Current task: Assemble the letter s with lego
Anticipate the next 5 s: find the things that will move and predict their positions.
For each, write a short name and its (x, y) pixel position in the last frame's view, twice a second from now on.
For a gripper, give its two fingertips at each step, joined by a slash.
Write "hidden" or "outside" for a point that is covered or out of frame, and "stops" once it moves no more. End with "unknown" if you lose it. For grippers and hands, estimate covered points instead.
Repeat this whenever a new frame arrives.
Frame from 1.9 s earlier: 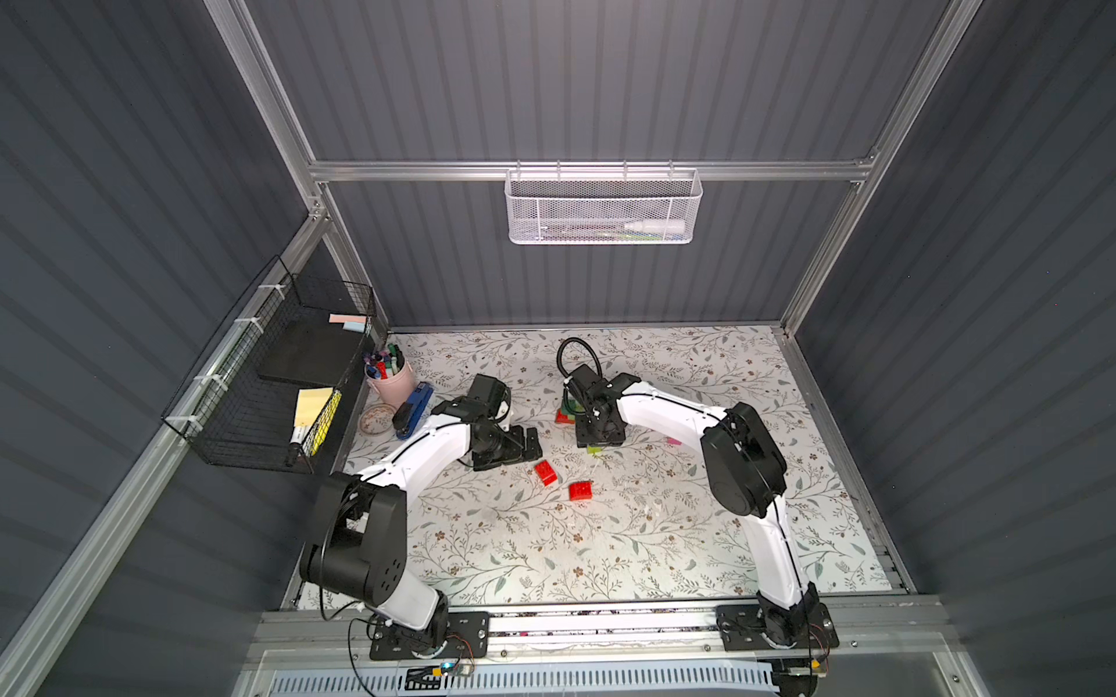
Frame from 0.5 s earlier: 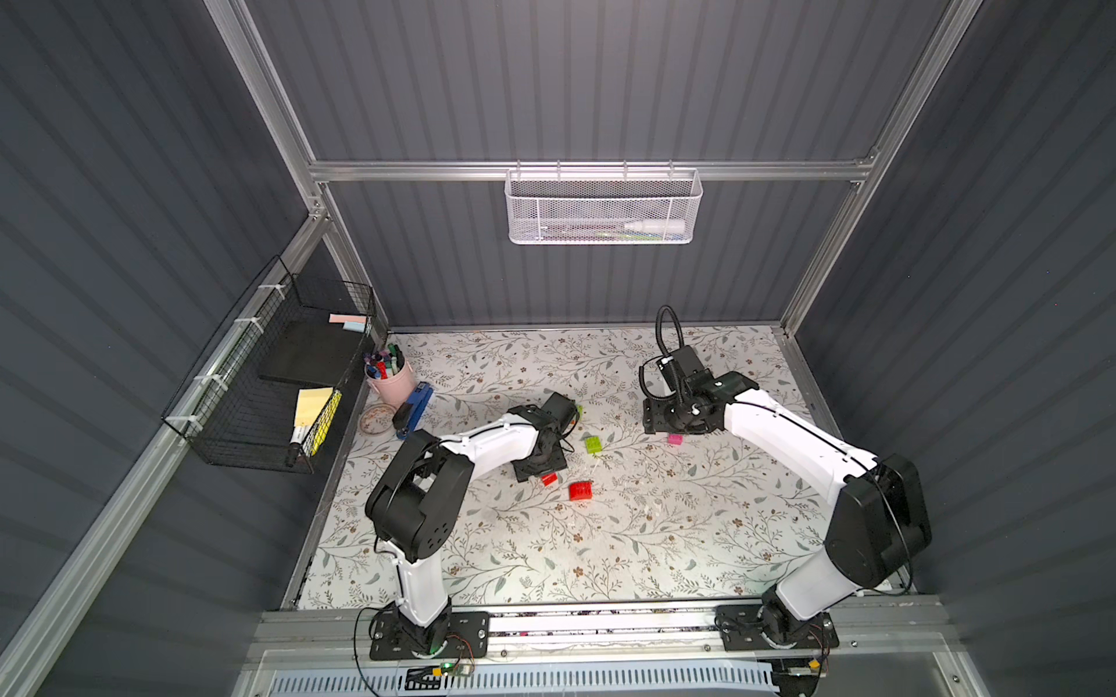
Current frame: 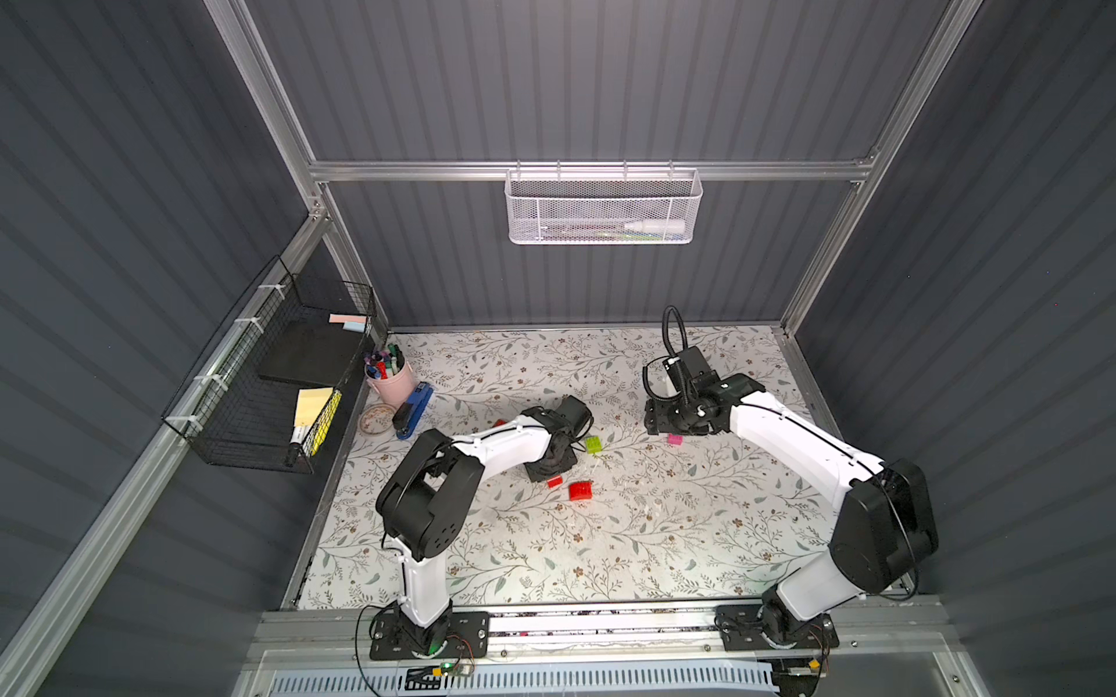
red lego brick: (553, 477) (574, 472) hidden hidden hidden hidden hidden (609, 444) hidden hidden (595, 436)
left gripper: (544, 481)/(563, 472) (564, 477)/(583, 467) (564, 465)/(576, 452) (550, 448)/(550, 429) (539, 435)/(531, 412) (539, 441)/(531, 418) (537, 443)/(530, 420) (541, 444)/(534, 421) stops
right gripper: (649, 434)/(673, 434) (650, 440)/(674, 440) (632, 451)/(656, 450) (602, 466)/(624, 461) (576, 477)/(596, 470) (573, 477)/(591, 470) (576, 476)/(592, 468) (600, 453)/(615, 450) (598, 448)/(612, 446) (592, 444)/(606, 441) (590, 441)/(604, 437)

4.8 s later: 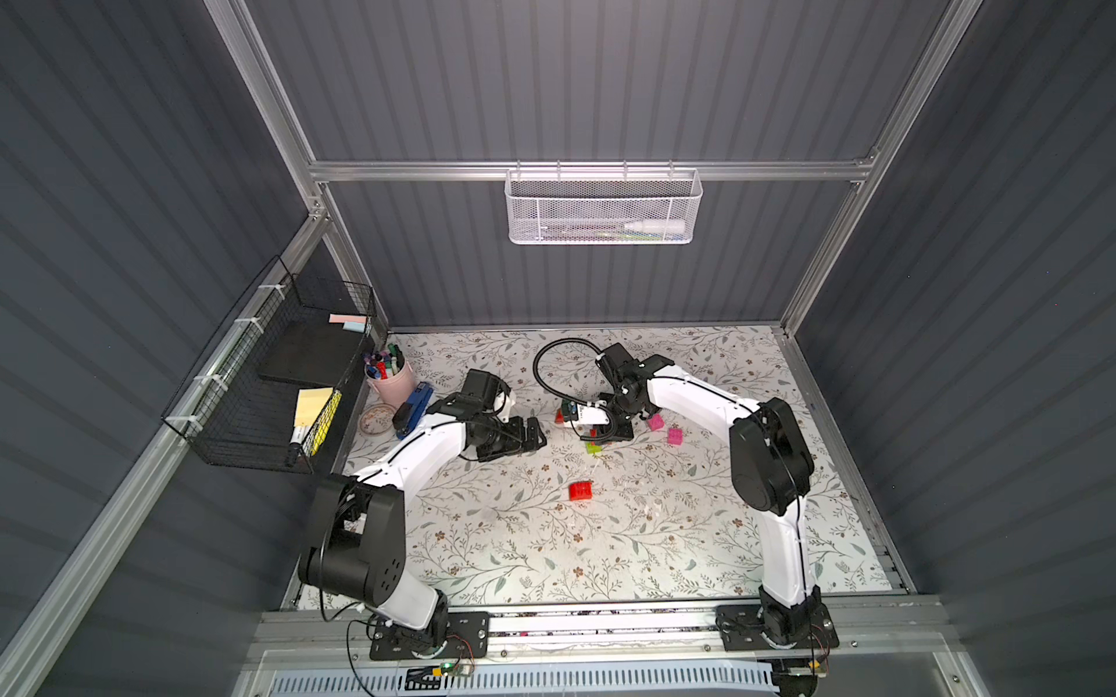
left gripper: (548, 444)/(539, 422) (548, 445)/(539, 422) (548, 446)/(540, 423) (548, 446)/(541, 423) (548, 444)/(541, 421) (549, 441)/(542, 418) (550, 441)/(541, 418) (552, 439)/(544, 418) (554, 443)/(549, 423) (570, 462)/(584, 448) (582, 470)/(596, 458)
right gripper: (589, 441)/(603, 437) (590, 442)/(604, 437) (591, 443)/(605, 437) (591, 444)/(605, 437) (590, 442)/(604, 435) (591, 441)/(605, 434) (585, 444)/(598, 436) (583, 452)/(593, 437) (593, 433)/(602, 423) (619, 436)/(647, 453) (636, 441)/(663, 462)

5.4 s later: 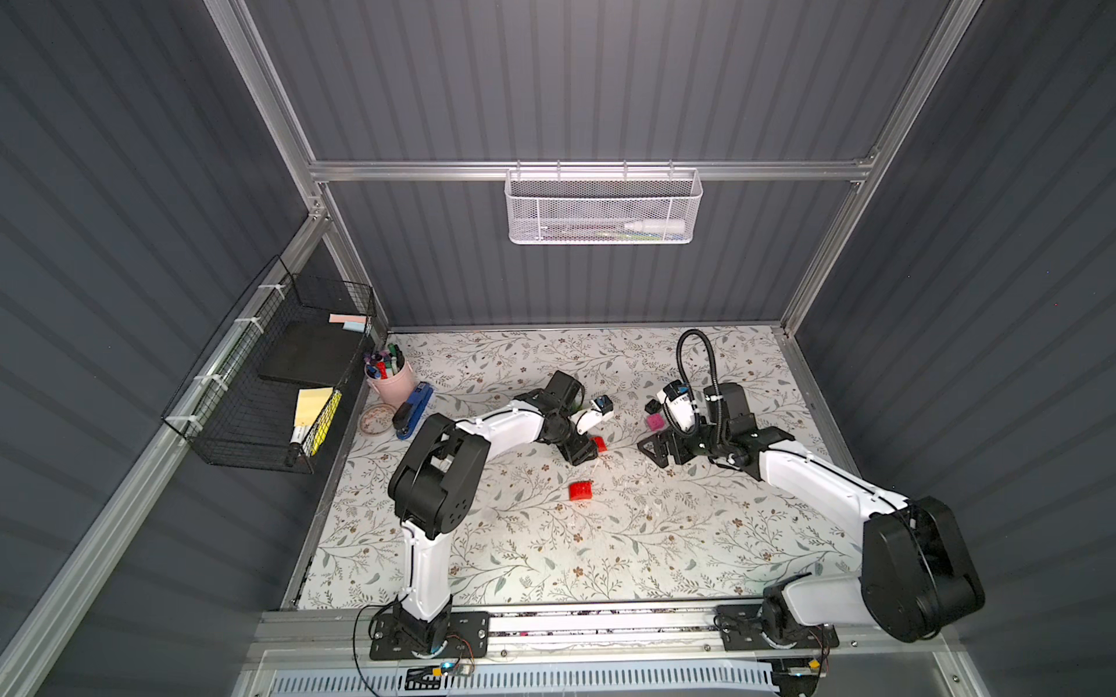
red lego brick: (596, 444) (595, 443) (593, 441) (586, 415) (579, 389) (573, 390) (574, 388) (573, 387) (566, 403) (563, 434) (564, 459)
left gripper: (584, 462)/(598, 451) (582, 460)/(596, 450) (581, 458)/(593, 448) (574, 431)/(583, 420) (567, 404)/(574, 392) (560, 402)/(567, 391) (562, 399)/(569, 389) (562, 399)/(568, 389) (556, 416)/(561, 404) (555, 447)/(560, 435) (557, 472)/(561, 459)
right gripper: (636, 446)/(663, 467) (638, 443)/(664, 464) (638, 443)/(664, 464) (630, 434)/(653, 452) (621, 425)/(642, 441) (600, 419)/(623, 437) (585, 413)/(606, 433) (578, 407)/(595, 429) (582, 405)/(598, 428) (593, 406)/(612, 427) (602, 407)/(623, 427)

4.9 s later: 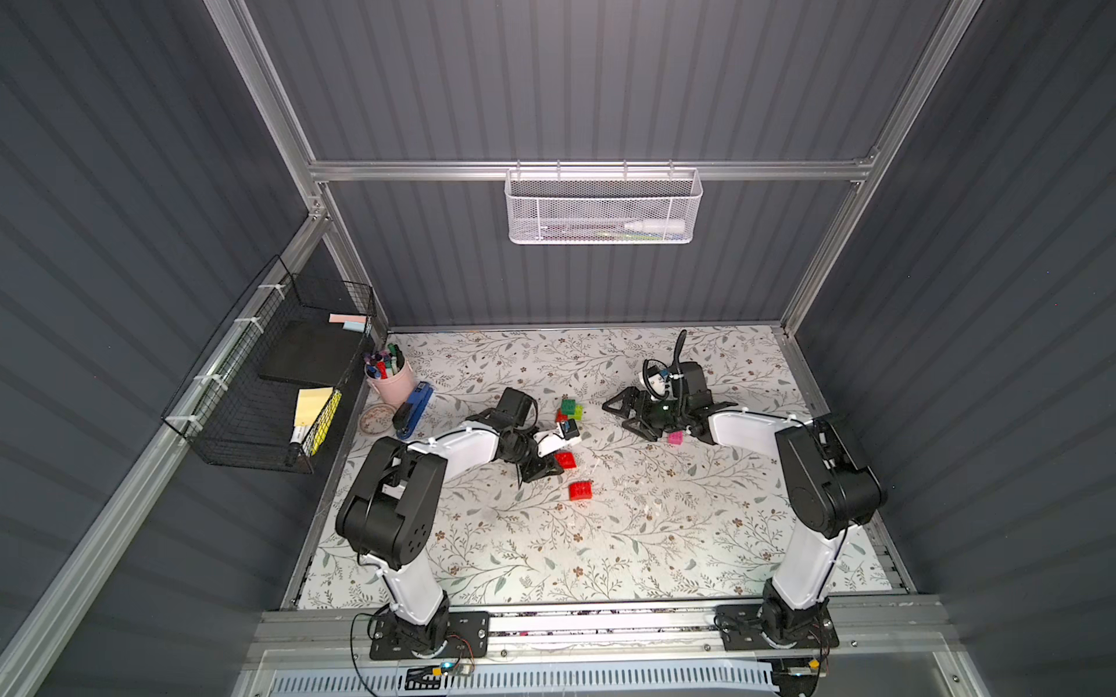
red lego brick: (565, 460) (564, 456) (567, 455) (569, 455) (570, 455) (570, 454) (570, 453) (572, 452) (572, 437) (571, 404) (575, 394)
left gripper: (558, 472)/(561, 460) (557, 470)/(560, 458) (557, 469)/(562, 457) (556, 465)/(567, 455) (558, 463)/(572, 455) (558, 463)/(572, 454) (558, 462)/(572, 453) (560, 461)/(573, 452) (560, 447)/(572, 437) (560, 418)/(568, 407) (563, 408)/(570, 398)
right gripper: (602, 406)/(623, 425) (604, 410)/(624, 429) (606, 412)/(625, 429) (610, 413)/(629, 431) (612, 413)/(631, 432) (613, 413)/(631, 432) (613, 413)/(631, 432) (613, 413)/(631, 432) (610, 412)/(629, 432) (600, 411)/(617, 430) (586, 409)/(600, 429)

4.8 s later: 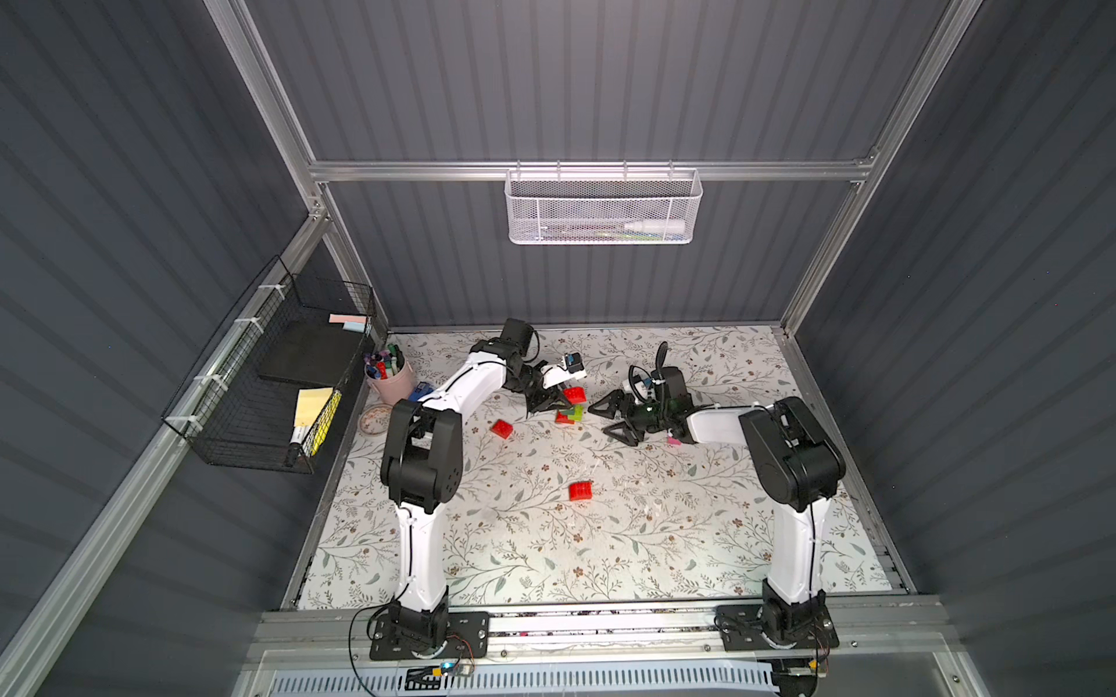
right gripper: (588, 409)/(603, 430) (582, 407)/(595, 426) (576, 404)/(586, 422) stops

